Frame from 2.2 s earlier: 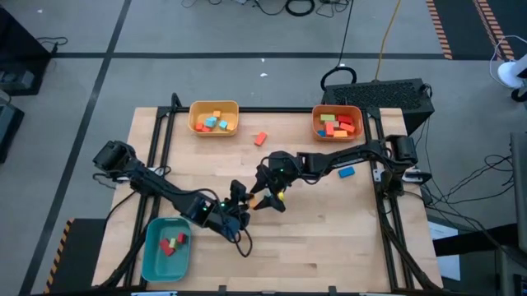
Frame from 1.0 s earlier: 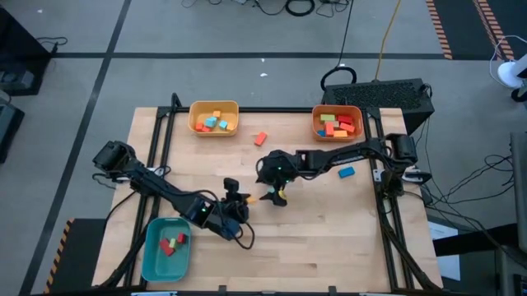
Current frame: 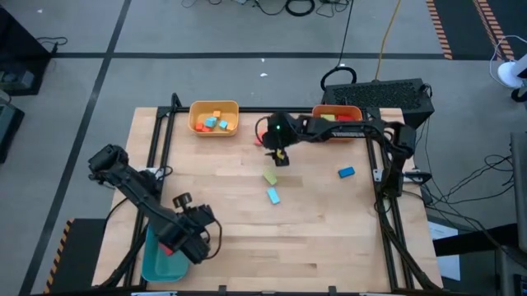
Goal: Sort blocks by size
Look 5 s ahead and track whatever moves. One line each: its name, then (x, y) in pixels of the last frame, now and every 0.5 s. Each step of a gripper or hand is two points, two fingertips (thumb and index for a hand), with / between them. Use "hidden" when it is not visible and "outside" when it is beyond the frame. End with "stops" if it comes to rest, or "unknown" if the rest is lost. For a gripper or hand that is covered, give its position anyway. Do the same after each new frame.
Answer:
human hand: outside (301, 294)/(296, 293) (291, 294)/(282, 284) (281, 290)/(269, 276) (277, 289)/(263, 277) (275, 290)/(262, 279) (277, 290)/(264, 279) (280, 290)/(268, 279) (283, 289)/(272, 278) (286, 289)/(276, 278) (287, 287)/(276, 276)
robot's left gripper: (201, 215)/(202, 219) (184, 232)/(185, 236) (167, 253)/(168, 257) (174, 247)/(178, 254) (164, 240)/(171, 251) (167, 239)/(174, 250) (169, 244)/(177, 256) (173, 244)/(180, 255) (177, 241)/(184, 252) stops
robot's right gripper: (265, 154)/(264, 140) (267, 145)/(263, 133) (268, 135)/(262, 127) (271, 137)/(264, 129) (269, 136)/(261, 130) (266, 140)/(258, 133) (267, 140)/(261, 134) (267, 140)/(261, 134) (270, 138)/(266, 132) (264, 133)/(262, 128) (264, 141)/(259, 135)

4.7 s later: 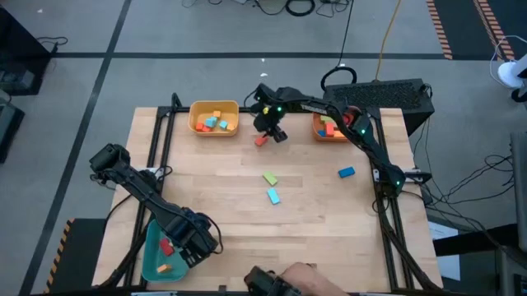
human hand: (287, 289)/(278, 278) (287, 286)/(275, 275) (296, 284)/(287, 272) (318, 284)/(310, 267) (325, 292)/(317, 279) outside outside outside outside outside outside
robot's left gripper: (179, 240)/(186, 251) (181, 238)/(188, 250) (184, 236)/(190, 248) (211, 214)/(216, 226) (247, 190)/(248, 203) (265, 174)/(263, 186) (267, 168)/(263, 179) (270, 172)/(266, 182) (269, 169)/(265, 179) (270, 160)/(269, 170) (269, 166)/(267, 176)
robot's right gripper: (263, 136)/(259, 130) (266, 138)/(261, 133) (271, 133)/(271, 133) (272, 125)/(272, 125) (281, 134)/(281, 134) (289, 135)/(289, 135) (293, 163)/(293, 163) (289, 174)/(290, 174) (301, 173)/(302, 173) (303, 167)/(306, 161) (294, 172)/(301, 162)

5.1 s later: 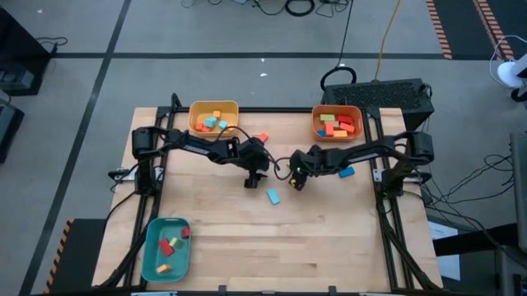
long green block: hidden (285, 167) (285, 179) (283, 185) (281, 187) (278, 182) (262, 174) hidden hidden hidden hidden
robot's left gripper: (268, 166)/(267, 176) (273, 165)/(271, 175) (281, 176)/(277, 187) (283, 179)/(279, 189) (282, 183)/(280, 187) (279, 178)/(278, 181) (264, 170)/(264, 173) (234, 183)/(235, 187) (211, 206)/(212, 209) (176, 236)/(175, 240) (172, 235)/(172, 242)
robot's right gripper: (294, 173)/(301, 164) (295, 172)/(298, 168) (291, 186)/(292, 181) (287, 191)/(289, 187) (283, 193)/(284, 189) (287, 193)/(291, 182) (315, 175)/(322, 164) (323, 178)/(330, 167) (329, 180)/(337, 169) (331, 180)/(339, 168) (302, 183)/(310, 173)

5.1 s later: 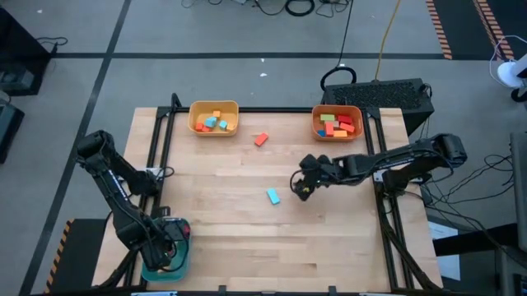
light blue block: (273, 196) (273, 196) hidden hidden (259, 208) (251, 213) (244, 218) (239, 219) (239, 217) (238, 215) (227, 213)
robot's left gripper: (172, 236)/(172, 243) (167, 228)/(167, 235) (178, 212)/(178, 219) (193, 204)/(195, 211) (222, 204)/(222, 212) (228, 207)/(227, 214) (235, 214)/(232, 225) (240, 213)/(237, 221) (239, 219)/(238, 222) (237, 213)/(237, 217) (237, 211)/(236, 214)
robot's right gripper: (295, 183)/(303, 174) (275, 198)/(284, 190) (270, 201)/(279, 192) (274, 200)/(278, 196) (262, 210)/(265, 205) (245, 226)/(245, 220) (241, 226)/(241, 221) (240, 225)/(240, 220) (240, 224)/(240, 218) (245, 218)/(246, 208) (255, 222)/(256, 209)

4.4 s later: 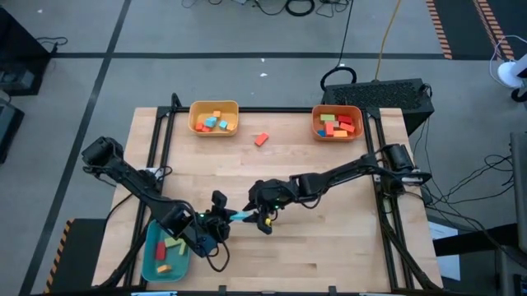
light blue block: (240, 215) (229, 214) (219, 212) (209, 210) hidden hidden (173, 256) stops
dark blue block: hidden hidden hidden hidden (346, 172) hidden hidden hidden hidden hidden (321, 178)
robot's left gripper: (237, 214)/(237, 217) (237, 211)/(237, 215) (234, 206)/(234, 209) (206, 209)/(206, 213) (167, 238)/(167, 242) (166, 237)/(165, 245) (166, 230)/(166, 238) (178, 221)/(177, 230) (191, 211)/(191, 220) (200, 198)/(201, 207) (212, 185)/(214, 194)
robot's right gripper: (243, 218)/(244, 209) (253, 223)/(253, 212) (266, 208)/(269, 195) (297, 193)/(304, 181) (313, 189)/(321, 179) (322, 189)/(330, 179) (334, 176)/(346, 168) (343, 179)/(355, 173) (324, 180)/(335, 175) (322, 179)/(328, 168) (324, 182)/(326, 170)

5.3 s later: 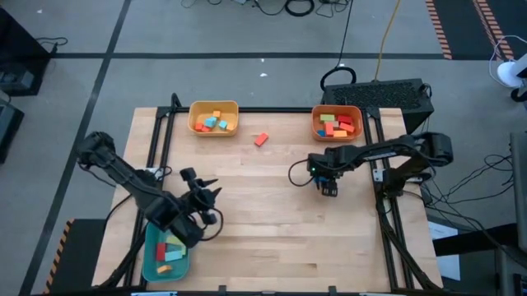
dark blue block: (323, 179) hidden (299, 187) (286, 197) (282, 204) (280, 203) (278, 205) (278, 204) (270, 202) (234, 215) (197, 228)
robot's left gripper: (218, 179)/(221, 187) (229, 182)/(232, 190) (243, 188)/(243, 196) (254, 198)/(251, 205) (269, 200)/(265, 208) (275, 195)/(270, 208) (282, 199)/(277, 209) (280, 204)/(278, 207) (275, 193)/(274, 196) (239, 188)/(240, 192) (198, 218)/(197, 222)
robot's right gripper: (326, 184)/(327, 171) (325, 182)/(327, 177) (305, 191)/(306, 187) (289, 203)/(289, 198) (286, 211)/(286, 206) (283, 211)/(283, 206) (282, 210)/(282, 205) (282, 210)/(282, 206) (284, 212)/(281, 201) (285, 182)/(285, 170) (275, 157)/(274, 146)

